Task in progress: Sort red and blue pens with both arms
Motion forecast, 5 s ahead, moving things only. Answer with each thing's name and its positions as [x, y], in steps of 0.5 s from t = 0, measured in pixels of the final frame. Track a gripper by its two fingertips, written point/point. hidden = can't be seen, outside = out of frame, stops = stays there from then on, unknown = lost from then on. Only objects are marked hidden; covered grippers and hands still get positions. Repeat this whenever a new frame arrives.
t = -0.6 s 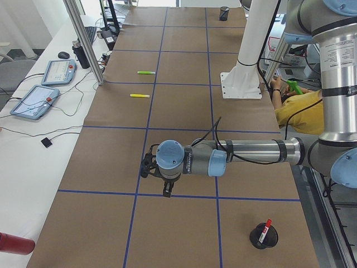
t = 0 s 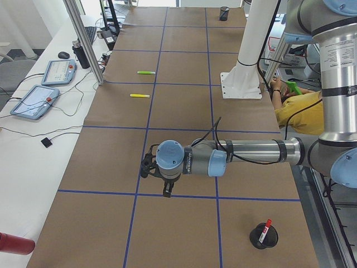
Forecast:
robot's left gripper: [169, 191]/[173, 171] [169, 192]/[173, 172] [169, 193]/[174, 173] [169, 193]/[173, 173] [168, 192]/[173, 172] [166, 192]/[172, 172] [165, 191]/[171, 171] [165, 191]/[171, 171] [163, 194]/[170, 174] [161, 204]/[167, 185] [161, 207]/[168, 188]
robot's right gripper: [214, 2]/outside [201, 0]/outside [187, 3]/outside [174, 12]/[174, 7] [172, 17]/[172, 12] [173, 17]/[173, 12] [174, 16]/[174, 11] [178, 16]/[177, 11] [180, 17]/[179, 12] stops

